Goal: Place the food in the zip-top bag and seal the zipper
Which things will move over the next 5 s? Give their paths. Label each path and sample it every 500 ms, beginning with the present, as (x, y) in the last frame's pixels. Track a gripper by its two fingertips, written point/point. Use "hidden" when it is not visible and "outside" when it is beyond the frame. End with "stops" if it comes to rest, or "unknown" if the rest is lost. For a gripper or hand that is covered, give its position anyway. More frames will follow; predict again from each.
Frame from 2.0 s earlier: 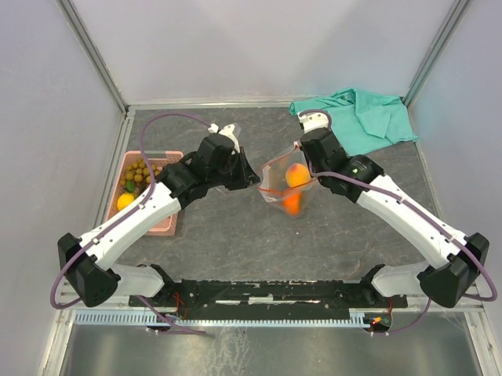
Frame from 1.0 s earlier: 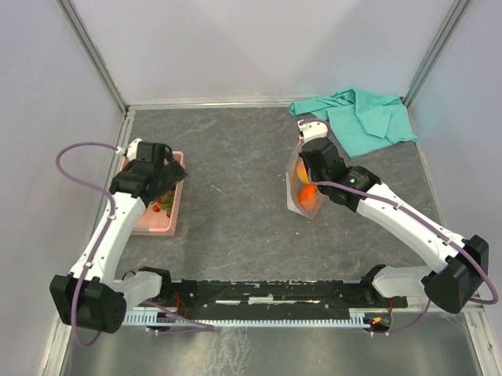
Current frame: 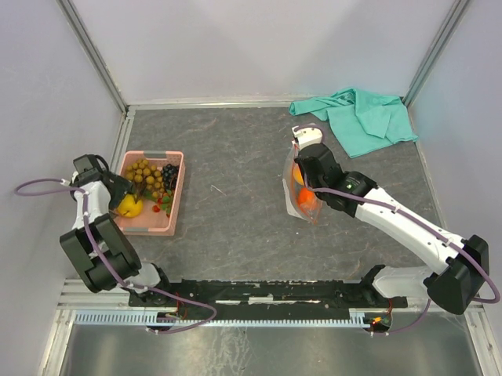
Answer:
yellow lemon: (129, 206) (132, 210) (135, 214) (139, 217) (146, 219) (166, 209) (185, 200) (193, 196) (192, 196) (191, 197) (188, 195)
pink plastic basket: (148, 193) (149, 193) (150, 193) (150, 193) (151, 193) (159, 188) (167, 183) (171, 181) stops
red cherry cluster with leaves: (163, 203) (162, 204) (161, 205) (161, 205) (164, 204) (175, 194) (187, 183) (193, 178) stops
dark grape bunch: (169, 175) (170, 176) (170, 177) (170, 177) (171, 176) (175, 169) (179, 162) (181, 159) (181, 159) hidden hidden
yellow-brown longan bunch: (144, 177) (145, 179) (145, 181) (146, 183) (147, 185) (155, 183) (163, 182) (166, 182) hidden hidden hidden
robot's left gripper: (116, 213)/(128, 192) (124, 221)/(136, 201) (125, 220)/(136, 202) (121, 215)/(131, 199) (131, 227)/(145, 209) (152, 226)/(166, 210) (167, 200)/(184, 185) (168, 201)/(186, 187) (181, 208)/(199, 194) stops

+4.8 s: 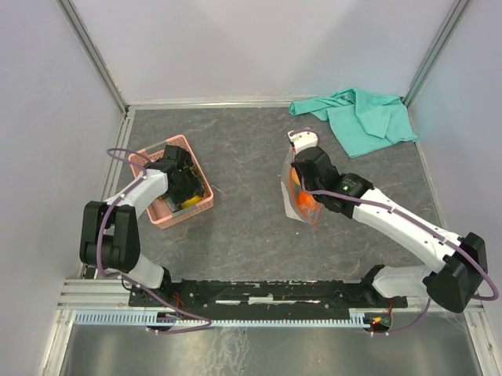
clear zip-top bag: (300, 190) (300, 190) (300, 190) (300, 190) (299, 190) (299, 190) (299, 190) (298, 190) (295, 190) (284, 189) (274, 187)
yellow lemon: (190, 197) (186, 194) (183, 199) (183, 199) (183, 199) (183, 199) (182, 198) (185, 189) (204, 176) (235, 166) (254, 163)
yellow-orange peach: (304, 175) (304, 176) (304, 176) (304, 177) (304, 177) (304, 178) (304, 178) (301, 180) (295, 183) (284, 184) (274, 185)
orange fruit: (308, 201) (308, 201) (308, 201) (308, 202) (308, 202) (308, 203) (308, 203) (307, 204) (303, 205) (290, 206) (279, 207)
robot's left gripper: (184, 209)/(201, 196) (183, 198)/(191, 192) (176, 193)/(188, 184) (171, 204)/(191, 191) (173, 205)/(192, 192) (174, 204)/(193, 192) (172, 205)/(191, 191) (171, 193)/(190, 179) (192, 174)/(209, 162) (232, 163)/(248, 156) (246, 156)/(260, 152)
robot's right gripper: (306, 171)/(306, 171) (307, 172)/(307, 172) (307, 171)/(307, 171) (307, 172)/(307, 172) (307, 173)/(307, 173) (305, 174)/(305, 174) (305, 174)/(305, 174) (305, 171)/(305, 171) (299, 169)/(299, 169) (289, 167)/(289, 167) (275, 168)/(275, 168)

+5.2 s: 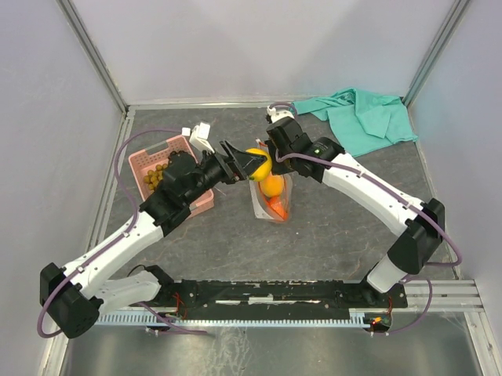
clear zip-top bag: (271, 186) (274, 186) (275, 185) (273, 182) (269, 176) (270, 180) (271, 185) stops
yellow lemon: (258, 164) (253, 174) (250, 178) (251, 180) (248, 182) (245, 171) (244, 161) (247, 172) (251, 182) (258, 189) (266, 195)
orange fruit: (277, 208) (282, 205) (282, 204) (280, 205) (279, 206) (282, 205) (285, 204) (288, 203) (290, 202) stops
robot's left gripper: (252, 161)/(266, 157) (242, 176)/(258, 170) (244, 170)/(260, 168) (252, 168)/(266, 172) (241, 175)/(257, 177) (237, 168)/(254, 167) (235, 154)/(253, 152) (251, 160)/(266, 155) (240, 183)/(259, 175) (244, 179)/(266, 172) (236, 186)/(261, 179)
robot's right gripper: (273, 166)/(273, 166) (275, 163)/(275, 163) (270, 167)/(270, 167) (270, 163)/(270, 163) (275, 169)/(278, 168) (281, 165)/(281, 165) (284, 166)/(284, 166) (280, 163)/(280, 163) (278, 164)/(278, 164) (276, 167)/(276, 167) (274, 168)/(274, 168)

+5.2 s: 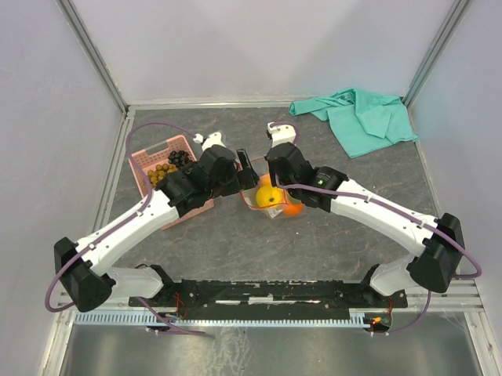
clear zip-top bag: (270, 187) (269, 186) (270, 184) (276, 184) (281, 184) (286, 184) (286, 185) (288, 182) (293, 180) stops
yellow lemon: (269, 197) (267, 196) (267, 194) (279, 193) (291, 191) (300, 191) (297, 192) (298, 190) stops
yellow-orange peach: (270, 186) (265, 186) (261, 186) (270, 184) (278, 183) (284, 183) (279, 188) (281, 186) (288, 183) stops
orange fruit: (292, 204) (284, 208) (278, 211) (285, 210) (293, 210) (299, 210) (297, 213) (300, 210) (310, 205) stops
robot's left gripper: (231, 185)/(257, 177) (239, 192)/(248, 190) (254, 172)/(254, 172) (256, 183)/(256, 183) (256, 176)/(256, 176) (261, 181)/(261, 181) (267, 179)/(267, 179) (264, 175)/(268, 175) (228, 163)/(248, 159) (182, 184)/(198, 171) (171, 156)/(184, 146)
robot's right gripper: (274, 168)/(274, 168) (274, 172)/(274, 172) (289, 170)/(289, 170) (292, 177)/(292, 177) (301, 170)/(301, 170) (312, 167)/(313, 167) (305, 166)/(309, 165) (307, 160)/(307, 160) (307, 159)/(307, 159) (305, 160)/(305, 160) (303, 160)/(303, 160)

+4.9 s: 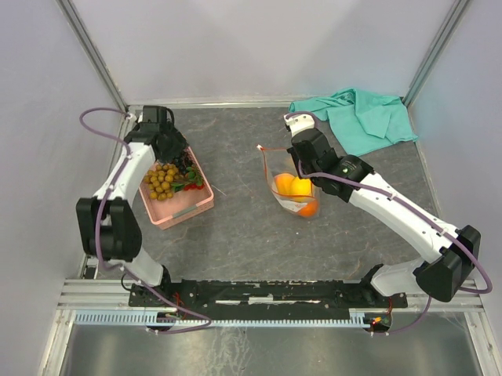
red cherry cluster with leaves: (190, 181) (190, 181) (190, 181) (189, 181) (183, 176) (203, 163) (233, 159) (257, 165) (264, 174) (271, 175) (270, 179)
robot's left gripper: (171, 158)/(185, 147) (178, 160)/(190, 152) (192, 172)/(200, 169) (194, 172)/(194, 172) (181, 164)/(181, 164) (190, 156)/(190, 156) (233, 152)/(233, 152) (256, 149)/(256, 149) (255, 172)/(255, 172) (265, 170)/(265, 170) (266, 168)/(266, 167)
robot's right gripper: (303, 160)/(303, 160) (302, 161)/(302, 161) (301, 162)/(301, 162) (300, 163)/(300, 163) (303, 161)/(303, 161) (302, 159)/(302, 159) (294, 157)/(294, 157) (289, 159)/(289, 159) (288, 159)/(288, 159) (283, 165)/(283, 165) (282, 164)/(282, 164)

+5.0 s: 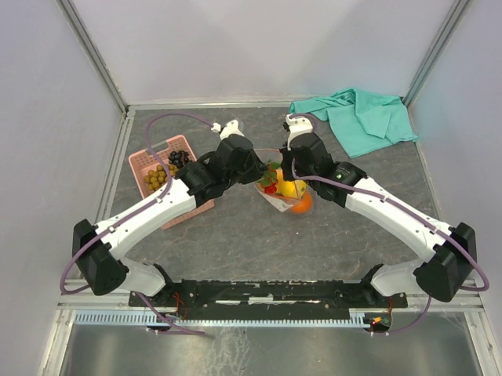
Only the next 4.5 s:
red cherry cluster with leaves: (270, 179) (275, 193) (275, 193) (275, 193) (277, 194) stops
robot's left gripper: (266, 168)/(266, 167) (254, 181)/(267, 176) (239, 182)/(255, 177) (255, 183)/(255, 183) (226, 164)/(245, 157) (176, 162)/(192, 152) (171, 156)/(184, 149) (174, 166)/(187, 159) (181, 163)/(183, 162) (181, 152)/(183, 151)
robot's right gripper: (282, 164)/(282, 164) (283, 164)/(283, 164) (284, 164)/(284, 164) (291, 162)/(291, 162) (298, 160)/(298, 160) stops

